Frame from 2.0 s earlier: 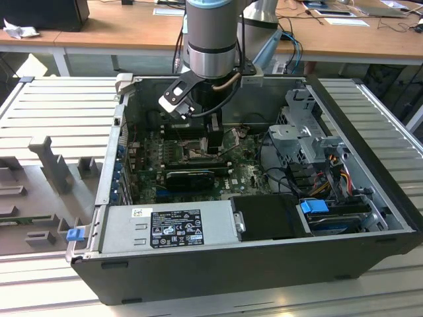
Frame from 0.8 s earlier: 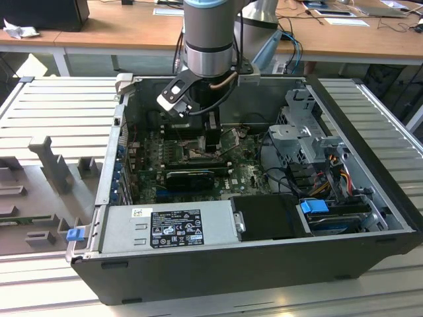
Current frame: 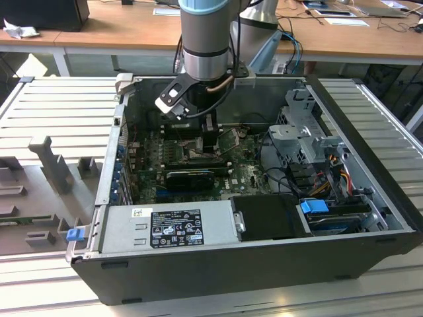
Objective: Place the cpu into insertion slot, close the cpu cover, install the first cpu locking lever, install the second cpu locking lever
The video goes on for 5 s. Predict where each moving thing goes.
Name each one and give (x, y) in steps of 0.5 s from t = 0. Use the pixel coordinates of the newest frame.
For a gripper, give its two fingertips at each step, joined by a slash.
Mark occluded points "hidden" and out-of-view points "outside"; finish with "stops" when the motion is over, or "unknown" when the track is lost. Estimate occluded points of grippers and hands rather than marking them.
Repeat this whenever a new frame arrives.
silver CPU chip: (208, 146) (204, 146) (198, 147) stops
gripper: (208, 152)/(206, 139) (204, 153)/(203, 139) (200, 154)/(198, 140) (198, 155)/(197, 141) (198, 156)/(197, 142) stops

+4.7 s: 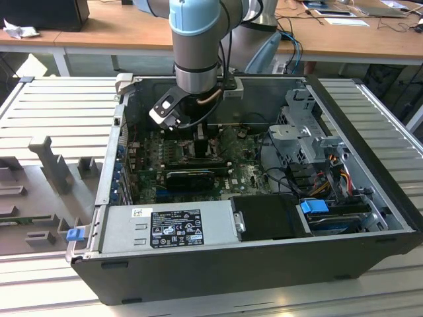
gripper: (200, 158)/(199, 145) (200, 158)/(199, 143) (201, 156)/(199, 140) (200, 151)/(199, 144) (200, 147)/(200, 146) (200, 146)/(200, 146) stops

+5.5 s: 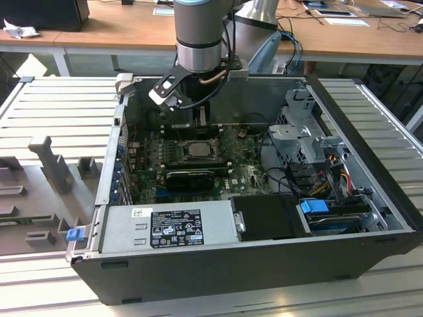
gripper: (201, 140)/(201, 140) (202, 137)/(202, 137) (202, 135)/(202, 135) (204, 135)/(204, 134) (204, 133)/(204, 133) (206, 133)/(206, 133) (210, 133)/(210, 133) (210, 132)/(210, 132) (213, 132)/(213, 132) (214, 131)/(214, 131) (218, 131)/(218, 131)

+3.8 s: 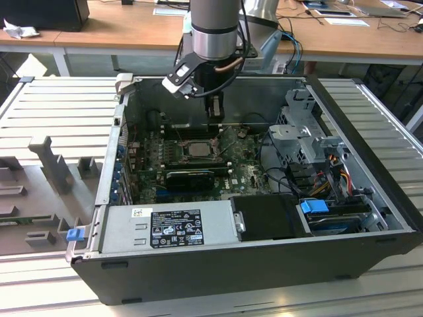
gripper: (212, 132)/(212, 132) (214, 132)/(214, 132) (216, 131)/(216, 131) (220, 131)/(220, 130) (222, 130)/(222, 130) (225, 130)/(225, 130) (228, 130)/(228, 130) (233, 130)/(233, 130) (237, 131)/(237, 130) (240, 131)/(239, 131) (242, 133)/(242, 133)

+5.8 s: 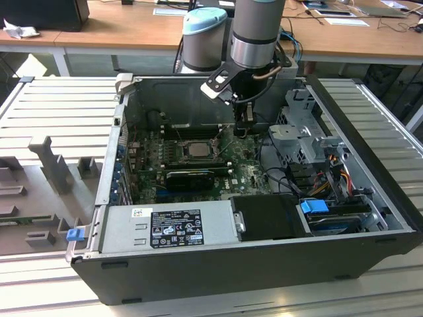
metal CPU socket cover: (224, 139) (224, 139) (223, 139) (222, 139) (220, 138) (219, 137) (217, 137) (216, 137) (214, 137) (213, 137) (210, 140)
gripper: (239, 136)/(239, 136) (238, 136)/(238, 136) (238, 136)/(238, 136) (237, 136)/(237, 136) (234, 136)/(234, 136) (232, 136)/(232, 136) (230, 136)/(230, 136) (228, 136)/(228, 136) (226, 136)/(226, 136) (224, 136)/(224, 136) (221, 136)/(221, 136)

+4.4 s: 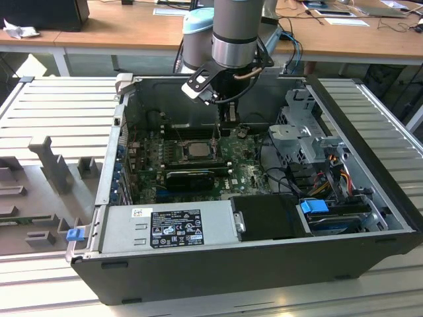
metal CPU socket cover: (213, 137) (210, 140) (207, 143) (204, 146) (201, 149) stops
gripper: (225, 136)/(224, 136) (221, 136)/(221, 136) (219, 136)/(219, 136) (217, 140)/(217, 140) (213, 143)/(213, 142) (208, 143)/(208, 143) (204, 143)/(204, 143) stops

